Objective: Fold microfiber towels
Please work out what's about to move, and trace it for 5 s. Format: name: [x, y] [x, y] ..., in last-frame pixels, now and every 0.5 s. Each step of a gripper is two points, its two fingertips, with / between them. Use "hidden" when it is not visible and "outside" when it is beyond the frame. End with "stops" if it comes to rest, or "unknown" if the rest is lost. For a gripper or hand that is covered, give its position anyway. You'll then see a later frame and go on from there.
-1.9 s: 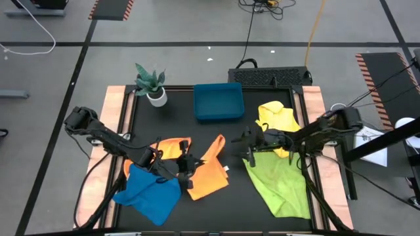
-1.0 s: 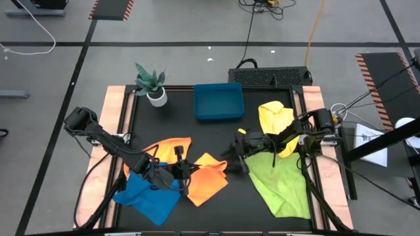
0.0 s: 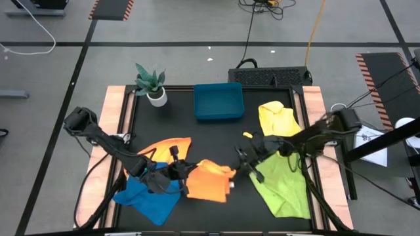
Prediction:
small orange towel with white tag: [209, 181] [217, 192] [215, 190] [213, 165] [212, 167] stops
left gripper: [198, 165]/[197, 167] [199, 179]/[198, 180] [199, 173]/[199, 174] [199, 141]/[199, 142] [198, 151]/[197, 153] [196, 161]/[195, 164] [195, 171]/[194, 174] [195, 167]/[195, 174] [196, 152]/[197, 160] [196, 147]/[194, 156] [199, 156]/[194, 160]
right gripper: [235, 170]/[236, 174] [247, 183]/[248, 185] [245, 176]/[246, 178] [238, 144]/[239, 146] [236, 154]/[237, 156] [235, 164]/[235, 166] [233, 174]/[234, 176] [231, 166]/[234, 174] [232, 153]/[236, 161] [230, 150]/[234, 158] [225, 156]/[231, 161]

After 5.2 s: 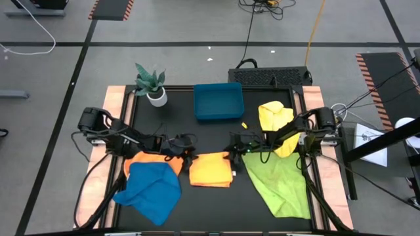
small orange towel with white tag: [211, 169] [211, 170] [211, 156] [214, 138] [219, 117] [218, 105] [215, 102] stops
left gripper: [199, 157]/[194, 160] [196, 156]/[195, 157] [197, 142]/[196, 144] [200, 124]/[199, 126] [204, 103]/[203, 105] [202, 91]/[201, 93] [201, 99]/[200, 102] [201, 100]/[198, 106] [203, 96]/[198, 103] [199, 121]/[199, 128] [205, 129]/[205, 134]
right gripper: [223, 157]/[230, 161] [226, 157]/[228, 158] [229, 146]/[230, 148] [233, 129]/[234, 130] [238, 107]/[239, 108] [235, 94]/[236, 96] [231, 103]/[232, 105] [230, 104]/[234, 110] [237, 101]/[239, 110] [236, 121]/[233, 128] [239, 127]/[238, 133]

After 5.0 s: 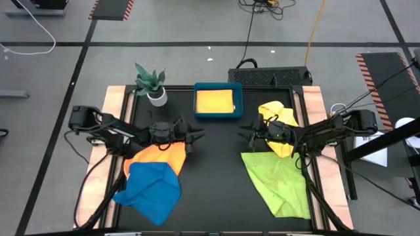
yellow towel: [279, 128] [279, 128] [279, 128] [279, 128] [279, 128] [279, 128] [279, 128] [278, 129] [276, 130] [275, 131] [263, 138]
right gripper: [239, 127]/[238, 133] [241, 121]/[239, 128] [245, 122]/[243, 128] [257, 132]/[255, 137] [269, 138]/[266, 144] [274, 143]/[270, 149] [266, 141]/[264, 143] [261, 138]/[260, 140] [258, 135]/[256, 137] [254, 132]/[253, 134] [246, 140]/[246, 143]

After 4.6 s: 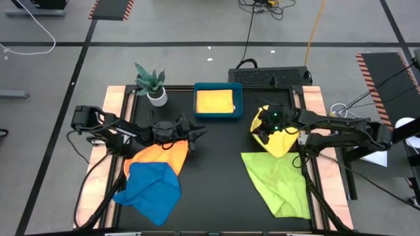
yellow towel: [274, 132] [260, 139] [246, 147] [240, 149] stops
left gripper: [206, 127]/[207, 131] [206, 127]/[207, 131] [206, 127]/[207, 131] [206, 132]/[207, 136] [210, 138]/[212, 143] [219, 141]/[222, 146] [223, 140]/[225, 146] [230, 129]/[232, 140] [228, 126]/[233, 134] [228, 126]/[232, 134] [227, 127]/[228, 131]
right gripper: [253, 131]/[252, 133] [244, 142]/[244, 145] [235, 153]/[236, 158] [234, 148]/[236, 156] [236, 138]/[239, 146] [234, 136]/[239, 141] [234, 132]/[240, 136] [234, 128]/[239, 132] [230, 128]/[235, 130] [228, 127]/[232, 129] [228, 129]/[231, 131]

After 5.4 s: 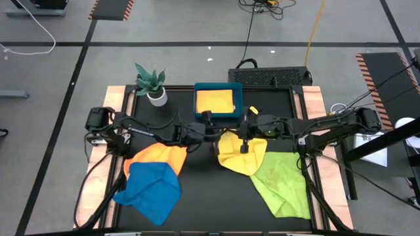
yellow towel: [241, 150] [235, 148] [219, 144] [202, 139] [202, 137] [201, 135] [201, 135] [201, 134] [201, 135] [201, 136] [206, 143]
left gripper: [226, 128]/[226, 130] [217, 128]/[217, 129] [208, 123]/[208, 125] [199, 119]/[199, 120] [199, 117]/[199, 118] [198, 115]/[198, 116] [198, 114]/[198, 116] [198, 114]/[198, 115] [199, 115]/[199, 116] [199, 119]/[199, 121] [196, 131]/[195, 133]
right gripper: [227, 129]/[230, 131] [230, 128]/[236, 133] [227, 128]/[229, 136] [224, 128]/[222, 138] [221, 130]/[220, 139] [219, 131]/[218, 140] [219, 132]/[218, 139] [219, 134]/[218, 137] [219, 133]/[218, 137] [220, 134]/[219, 137] [230, 138]/[230, 140]

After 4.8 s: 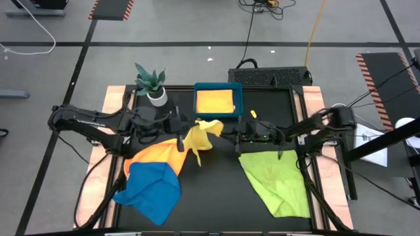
yellow towel: [201, 137] [213, 154] [226, 179] [227, 176] [221, 155] [219, 149] [222, 170] [220, 184] [214, 177] stops
left gripper: [199, 123]/[199, 124] [191, 146]/[189, 149] [193, 167]/[190, 171] [197, 156]/[195, 159] [199, 129]/[198, 131] [199, 129]/[198, 132] [192, 162]/[189, 165] [188, 171]/[185, 174] [191, 151]/[189, 153] [191, 146]/[190, 148] [190, 154]/[188, 156]
right gripper: [220, 134]/[220, 136] [246, 147]/[246, 149] [265, 169]/[266, 171] [258, 159]/[259, 161] [250, 132]/[250, 134] [247, 135]/[247, 137] [257, 159]/[258, 161] [259, 164]/[259, 166] [248, 150]/[248, 152] [247, 150]/[248, 152] [249, 161]/[249, 163]

